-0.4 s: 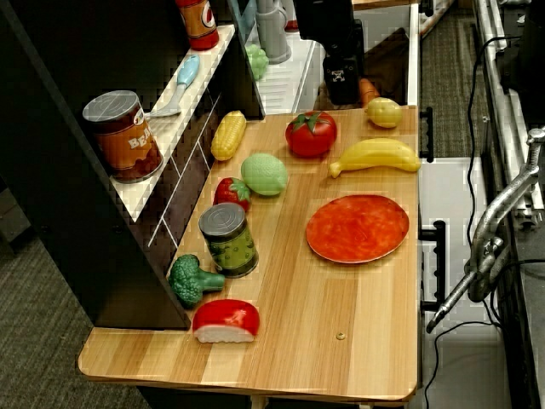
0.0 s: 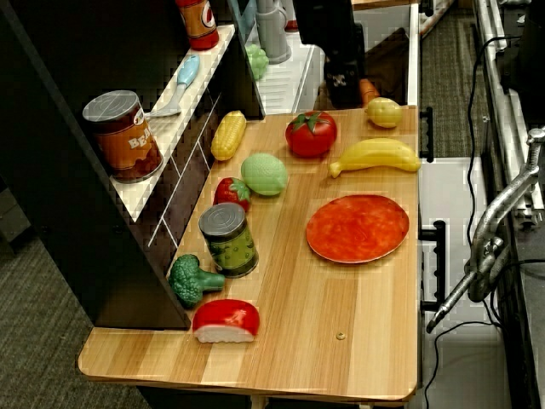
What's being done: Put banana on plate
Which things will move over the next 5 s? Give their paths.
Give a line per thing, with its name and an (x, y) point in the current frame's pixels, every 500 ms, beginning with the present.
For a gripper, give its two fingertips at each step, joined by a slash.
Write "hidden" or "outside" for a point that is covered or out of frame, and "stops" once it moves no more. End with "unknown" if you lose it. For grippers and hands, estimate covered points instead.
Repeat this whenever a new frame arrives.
yellow banana: (376, 155) (376, 155) (376, 155) (375, 155) (373, 155) (372, 154) (371, 155) (371, 155) (371, 164) (372, 188) (373, 211)
black robot gripper: (345, 105)/(355, 78) (357, 122)/(365, 92) (370, 139)/(375, 107) (379, 155)/(382, 120) (377, 162)/(380, 130) (375, 170)/(378, 140) (374, 173)/(378, 142) (373, 175)/(378, 142) (374, 185)/(379, 152) (378, 208)/(383, 175) (381, 230)/(386, 199)

